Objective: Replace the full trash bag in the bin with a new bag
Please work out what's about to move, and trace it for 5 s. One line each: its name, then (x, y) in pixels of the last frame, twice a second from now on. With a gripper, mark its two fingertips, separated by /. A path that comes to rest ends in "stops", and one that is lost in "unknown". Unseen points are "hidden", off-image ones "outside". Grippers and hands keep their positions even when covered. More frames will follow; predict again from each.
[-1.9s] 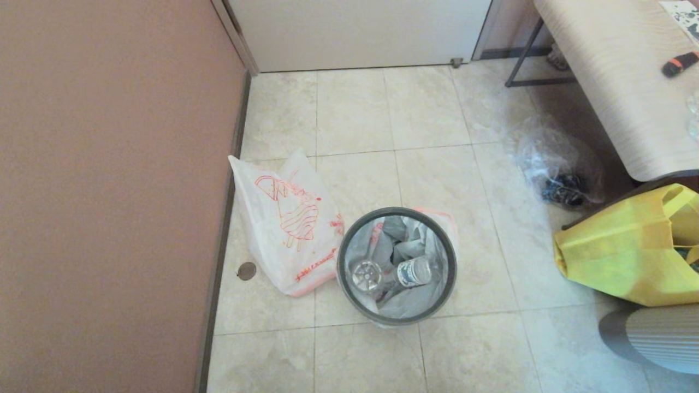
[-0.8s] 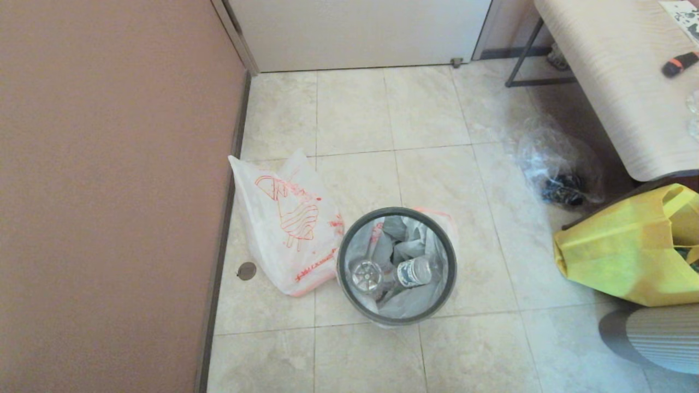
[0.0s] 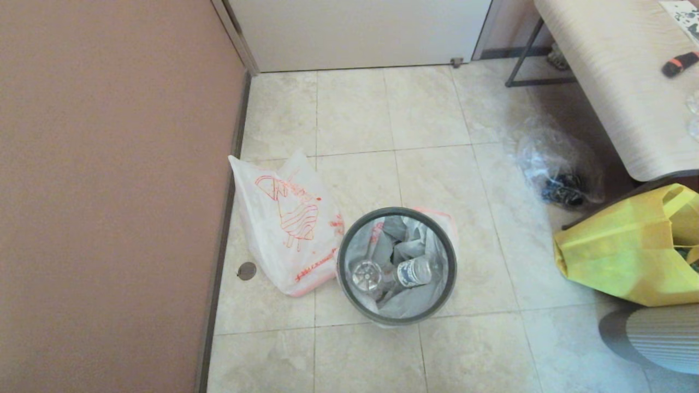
robot's right gripper: outside outside outside outside (605, 164)/(607, 164) (537, 231)/(538, 231) (493, 251)/(495, 251) (450, 247)/(480, 241) (441, 249)/(472, 242) (455, 245)/(457, 245) (460, 241)/(461, 241)

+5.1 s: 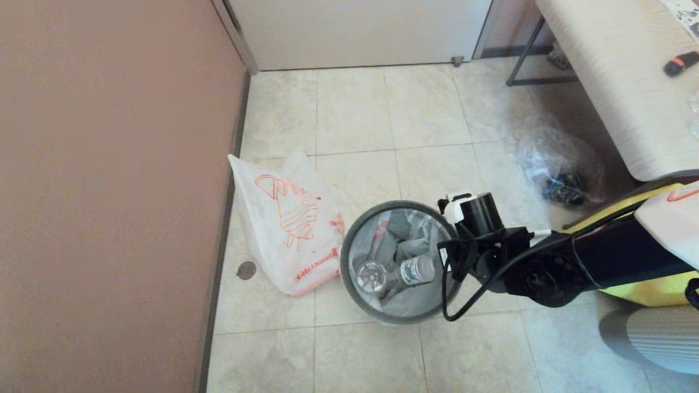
gray bin rim ring: (401, 262) (398, 266) (455, 283) (555, 294) (577, 286) (549, 299) (512, 316) (511, 307) stops
robot's right gripper: (462, 240)/(463, 240) (461, 242)/(463, 241) (539, 261)/(541, 260) (646, 287)/(648, 287) (660, 290)/(662, 290) (608, 307)/(609, 308) (568, 317)/(586, 318) (579, 330)/(622, 331) (580, 324)/(604, 324) (535, 252)/(536, 252) (508, 176)/(508, 176)

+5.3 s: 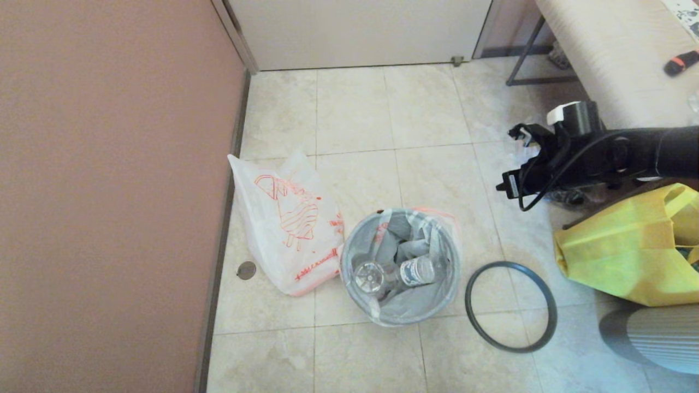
white trash bag with bottles: (401, 266) (401, 266) (401, 266) (401, 266) (401, 266) (405, 264) (415, 261) (414, 264) (412, 268) (414, 267) (418, 262)
black round trash bin: (400, 267) (400, 267) (400, 267) (400, 267) (400, 267) (404, 266) (414, 263) (412, 267) (410, 271) (411, 271) (416, 266)
robot's right gripper: (500, 187)/(501, 187) (470, 216)/(489, 209) (453, 226)/(479, 215) (447, 228)/(475, 216) (450, 233)/(480, 218) (459, 231)/(492, 215) (460, 224)/(495, 212) (455, 220)/(492, 214) (452, 214)/(490, 213) (459, 206)/(499, 208) (468, 198)/(509, 202)

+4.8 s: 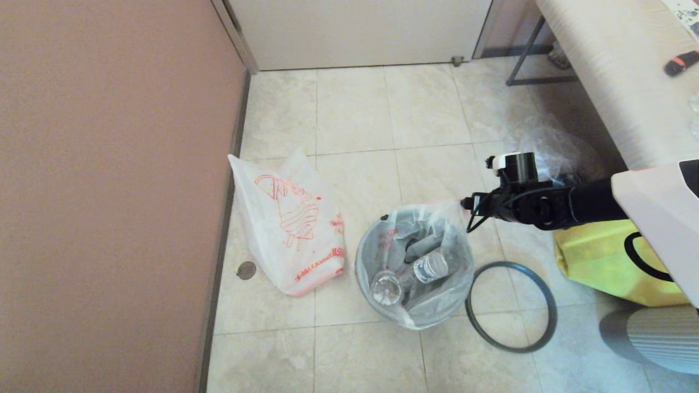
robot's right gripper: (465, 200)/(506, 203) (468, 192)/(509, 199) (462, 184)/(500, 198) (453, 183)/(486, 200) (451, 179)/(475, 193) (456, 193)/(471, 202) (452, 203)/(458, 207) (459, 207)/(455, 213) stops

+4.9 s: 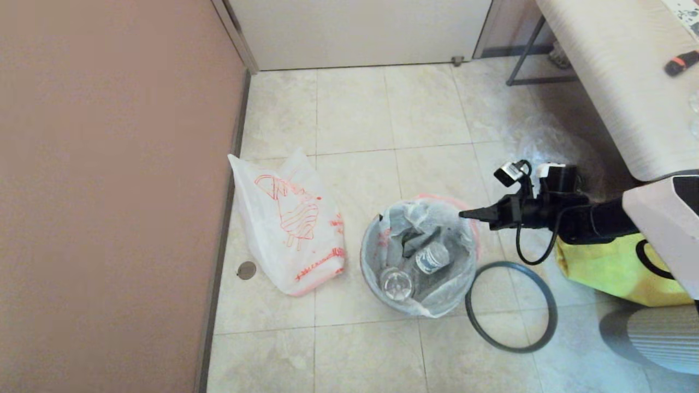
white trash bag with bottles: (423, 255) (425, 257) (422, 258) (415, 256) (415, 247) (442, 173) (478, 112) (522, 106) (512, 163) (506, 193) (506, 200)
robot's right gripper: (458, 212)/(458, 213) (450, 220)/(449, 220) (429, 227)/(429, 228) (423, 219)/(423, 219) (431, 171)/(431, 171) (474, 16)/(474, 17) outside outside (569, 105)/(570, 105) (556, 166)/(568, 162) (547, 175)/(585, 168)

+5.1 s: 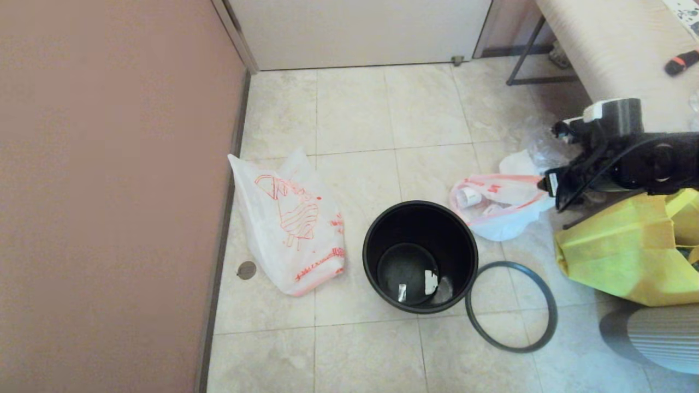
robot's right gripper: (542, 183)/(582, 177) (558, 225)/(595, 228) (676, 239)/(678, 239) outside outside outside outside outside stops

